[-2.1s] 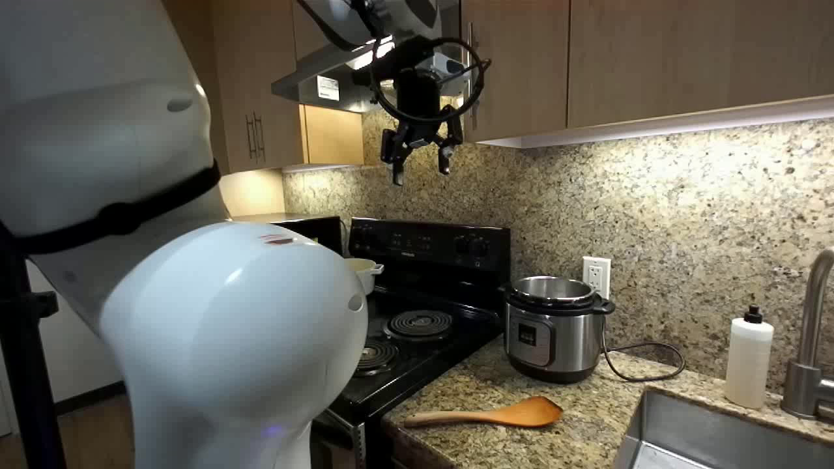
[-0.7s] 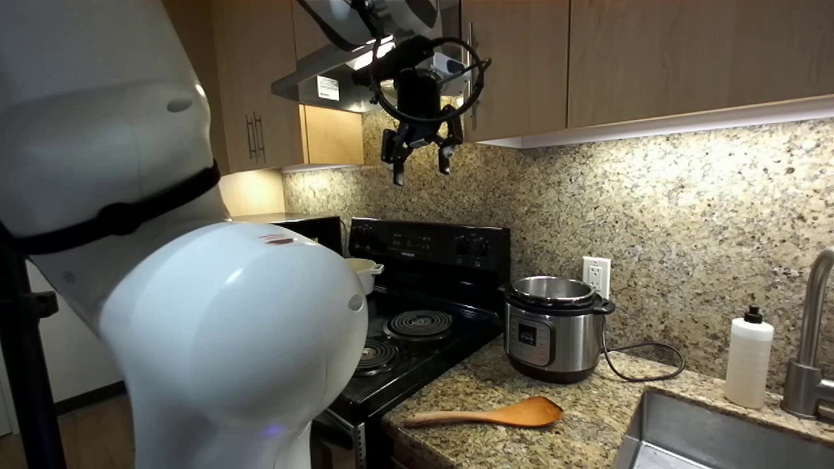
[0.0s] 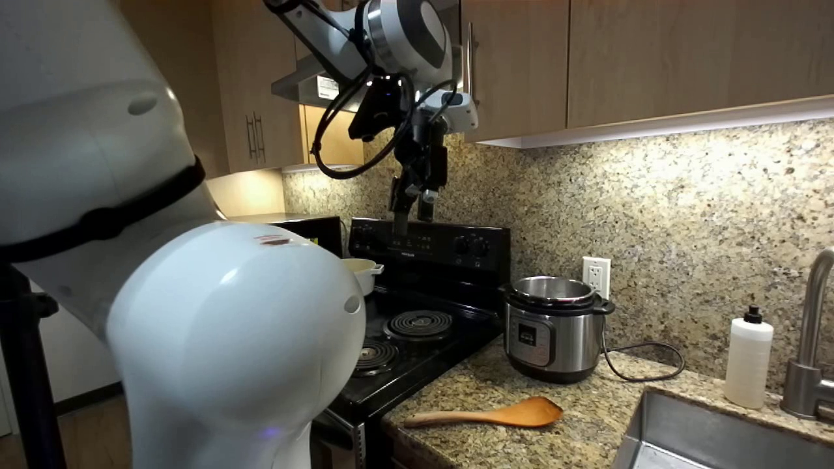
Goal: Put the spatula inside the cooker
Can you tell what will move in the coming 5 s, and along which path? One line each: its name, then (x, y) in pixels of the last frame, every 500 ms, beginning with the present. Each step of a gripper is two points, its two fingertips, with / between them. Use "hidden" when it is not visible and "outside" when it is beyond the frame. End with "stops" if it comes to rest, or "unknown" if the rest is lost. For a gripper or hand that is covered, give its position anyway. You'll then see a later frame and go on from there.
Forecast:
gripper: (426, 220)/(402, 235) (431, 232)/(415, 243) (419, 297)/(418, 300) (416, 303)/(418, 314) (392, 371)/(407, 372) (425, 400)/(438, 383) (428, 400)/(440, 381) (438, 416)/(447, 392) (437, 426)/(440, 401) (438, 426)/(438, 405) (434, 424)/(433, 412)

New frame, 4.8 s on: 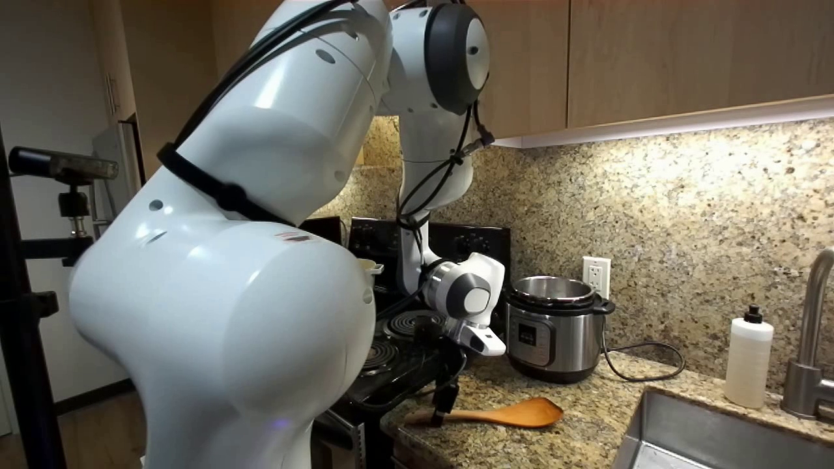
wooden spatula: (491, 416) (488, 410) (485, 409) (495, 410) (507, 413) (537, 416) (560, 403) (570, 373) (580, 344) (576, 304) (561, 277)
gripper: (436, 425)/(435, 409) (431, 421)/(430, 414) (429, 420)/(428, 414) (433, 417)/(432, 411) (447, 413)/(445, 407) (483, 409)/(478, 404) (509, 395)/(503, 391) (523, 371)/(516, 367) (530, 343)/(523, 341) (528, 309)/(522, 309) (519, 281)/(513, 282)

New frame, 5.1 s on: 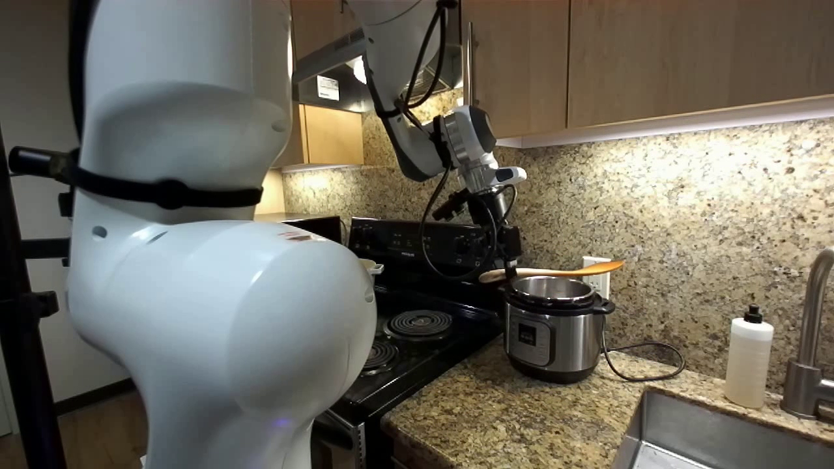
wooden spatula: (556, 272) (526, 273) (522, 277) (519, 282) (517, 285) (519, 283) (520, 282) (525, 285) (532, 291) (538, 296) (538, 296)
gripper: (515, 279)/(508, 280) (491, 278)/(483, 279) (478, 292)/(470, 291) (491, 287)/(482, 286) (491, 290)/(483, 289) (494, 292)/(485, 291) (496, 288)/(487, 287) (498, 276)/(481, 273) (500, 269)/(473, 264) stops

